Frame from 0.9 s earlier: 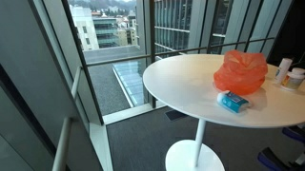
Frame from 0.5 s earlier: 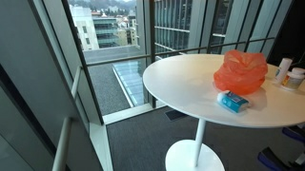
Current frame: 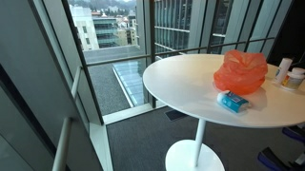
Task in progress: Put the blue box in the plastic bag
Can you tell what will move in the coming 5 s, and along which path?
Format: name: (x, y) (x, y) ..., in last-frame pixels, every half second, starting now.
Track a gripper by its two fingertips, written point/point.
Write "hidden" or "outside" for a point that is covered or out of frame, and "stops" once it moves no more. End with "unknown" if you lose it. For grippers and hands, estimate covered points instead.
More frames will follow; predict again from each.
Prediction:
gripper: outside (303, 31)/(285, 39) (295, 44)/(276, 52) (287, 48)/(269, 55) (271, 62)/(254, 68) (268, 67)/(251, 72) (257, 76)/(241, 82) (244, 86)/(229, 92) (241, 94)/(226, 99) (241, 97)/(227, 103) (237, 98)/(227, 102)

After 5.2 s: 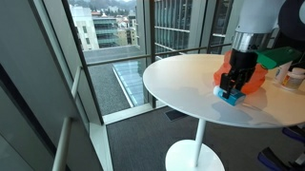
blue box with white end: (229, 95) (232, 77) (235, 59) (240, 52) (245, 55) (245, 64) (242, 76) (241, 83) stops
gripper: (236, 93)/(226, 97) (242, 74)/(231, 78) (243, 58)/(231, 60) (248, 51)/(235, 52) (254, 53)/(242, 55) (253, 63)/(240, 65) (250, 75)/(238, 76) (252, 74)/(234, 77) (256, 66)/(238, 70) (268, 53)/(249, 58) (279, 40)/(260, 45)

